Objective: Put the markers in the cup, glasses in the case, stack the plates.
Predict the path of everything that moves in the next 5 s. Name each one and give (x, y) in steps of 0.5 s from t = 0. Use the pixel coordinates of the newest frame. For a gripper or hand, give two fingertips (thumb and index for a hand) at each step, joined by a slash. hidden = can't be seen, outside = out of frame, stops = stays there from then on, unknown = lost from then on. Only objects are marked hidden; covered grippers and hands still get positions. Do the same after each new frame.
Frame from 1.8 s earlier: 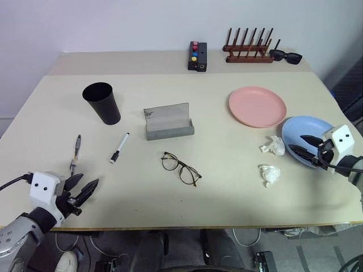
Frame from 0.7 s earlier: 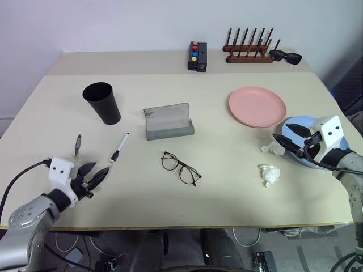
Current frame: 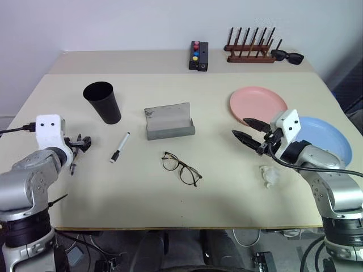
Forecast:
gray pen: (75, 154) (75, 154) (69, 127) (67, 64) (79, 48) (92, 64) (98, 76) hidden hidden hidden hidden
left gripper: (66, 139)/(88, 139) (70, 148)/(89, 151) (66, 125)/(74, 125) (64, 64)/(69, 64) (77, 47)/(82, 47) (90, 63)/(95, 62) (91, 70)/(101, 71) (84, 71)/(104, 72) (97, 93)/(121, 99) (113, 125)/(136, 133) (118, 133)/(137, 137)
right gripper: (243, 119)/(231, 130) (239, 120)/(228, 131) (241, 120)/(229, 132) (240, 119)/(229, 131) (237, 118)/(226, 129) (232, 116)/(221, 127) (226, 112)/(216, 124) (224, 111)/(214, 123) (225, 113)/(214, 125) (223, 114)/(213, 126) (221, 115)/(211, 128)

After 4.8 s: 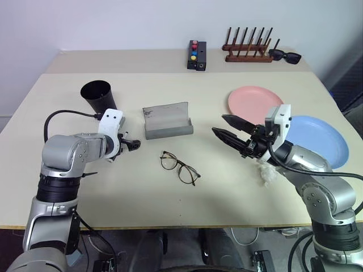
white marker with black cap: (120, 148) (120, 132) (114, 105) (88, 57) (84, 57) (79, 57) (83, 66) (95, 86) (105, 102) stops
left gripper: (117, 138)/(140, 143) (119, 124)/(132, 127) (113, 97)/(118, 98) (83, 46)/(89, 46) (78, 46)/(83, 46) (73, 46)/(78, 46) (75, 52)/(84, 52) (79, 56)/(101, 57) (87, 54)/(117, 59) (148, 89)/(166, 109) (154, 111)/(169, 130)
right gripper: (222, 116)/(212, 128) (220, 115)/(210, 127) (219, 115)/(209, 127) (217, 115)/(207, 128) (215, 114)/(206, 127) (214, 113)/(204, 126) (213, 115)/(203, 127) (213, 115)/(203, 128) (213, 118)/(204, 130) (216, 122)/(206, 134) (214, 125)/(205, 137)

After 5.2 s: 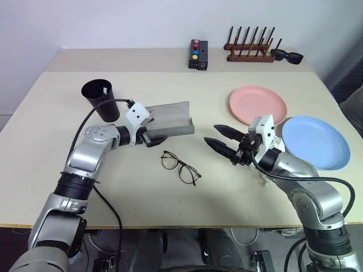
gray glasses case: (168, 122) (168, 122) (169, 123) (173, 131) (175, 133) (175, 122) (174, 134) stops
round-framed eyeglasses: (181, 168) (181, 168) (181, 168) (183, 172) (186, 176) stops
left gripper: (154, 119)/(168, 137) (164, 129)/(171, 139) (167, 132)/(173, 142) (174, 140)/(179, 149) (177, 140)/(180, 149) (175, 139)/(177, 142) (171, 149)/(172, 152) (171, 144)/(174, 152) (181, 148)/(178, 164) (191, 152)/(182, 175) (198, 155)/(185, 183)
right gripper: (213, 126)/(204, 138) (212, 125)/(201, 137) (212, 124)/(201, 136) (211, 124)/(201, 136) (211, 124)/(201, 136) (210, 123)/(200, 135) (210, 124)/(200, 136) (209, 124)/(200, 135) (212, 127)/(202, 138) (214, 130)/(204, 142) (219, 142)/(210, 155)

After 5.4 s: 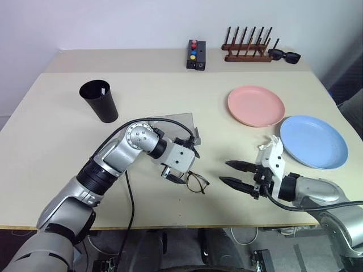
round-framed eyeglasses: (187, 176) (190, 174) (192, 172) (192, 171) (192, 168) (192, 168) (192, 168) (192, 168) (192, 168) (191, 161) (181, 142)
left gripper: (200, 158)/(186, 183) (198, 163)/(189, 180) (194, 164)/(190, 173) (192, 165)/(189, 169) (192, 161)/(190, 166) (196, 158)/(191, 169) (197, 157)/(191, 169) (196, 160)/(191, 168) (194, 164)/(192, 167) (193, 155)/(191, 158) (183, 135)/(182, 138)
right gripper: (225, 163)/(218, 177) (226, 161)/(220, 176) (225, 160)/(219, 175) (225, 158)/(218, 173) (226, 156)/(218, 172) (225, 156)/(217, 171) (224, 156)/(217, 171) (224, 156)/(216, 170) (223, 155)/(216, 169) (225, 155)/(218, 169) (227, 154)/(219, 168)

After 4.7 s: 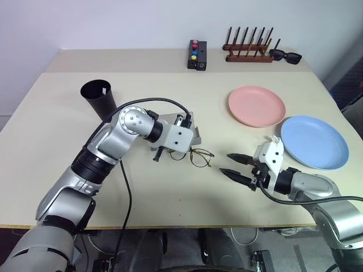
gray glasses case: (174, 132) (174, 132) (174, 132) (174, 133) (174, 134) (175, 134) (176, 142) stops
round-framed eyeglasses: (190, 155) (176, 134) (176, 131) (177, 134) (176, 135) (176, 135) hidden hidden hidden hidden hidden
left gripper: (192, 147)/(190, 151) (177, 127)/(176, 130) (177, 124)/(177, 128) (179, 122)/(178, 135) (182, 104)/(183, 112) (174, 108)/(174, 112) (177, 129)/(177, 132) (183, 131)/(184, 134) (188, 141)/(189, 144) (191, 152)/(192, 155) (191, 154)/(191, 157)
right gripper: (226, 155)/(219, 169) (228, 154)/(220, 168) (227, 155)/(220, 168) (227, 156)/(220, 169) (227, 154)/(219, 169) (225, 155)/(217, 169) (226, 146)/(218, 159) (231, 141)/(223, 154) (277, 141)/(265, 151) (292, 138)/(271, 153) (301, 138)/(277, 154)

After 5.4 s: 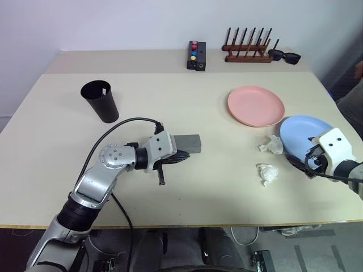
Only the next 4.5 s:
pink plate: (258, 107) (258, 107) (258, 107) (251, 111) (244, 118) (239, 123) stops
blue plate: (315, 142) (315, 142) (315, 142) (315, 142) (315, 142) (315, 142) (315, 142) (322, 139) (275, 113) (241, 106)
left gripper: (189, 154)/(190, 156) (189, 152)/(190, 155) (186, 149)/(186, 151) (184, 148)/(185, 151) (183, 148)/(183, 150) (182, 147)/(183, 150) (195, 146)/(196, 149) (199, 147)/(200, 150) (191, 134)/(193, 137) (184, 129)/(186, 132)
right gripper: (308, 138)/(284, 154) (302, 130)/(281, 148) (273, 116)/(255, 134) (256, 119)/(242, 136) (244, 128)/(235, 144) (241, 133)/(235, 150) (299, 143)/(288, 158) (304, 150)/(298, 156) (264, 134)/(261, 137) (237, 130)/(235, 133)
human hand: (356, 73)/(356, 79) (349, 70)/(349, 77) (349, 69)/(348, 76) (348, 68)/(347, 76) stops

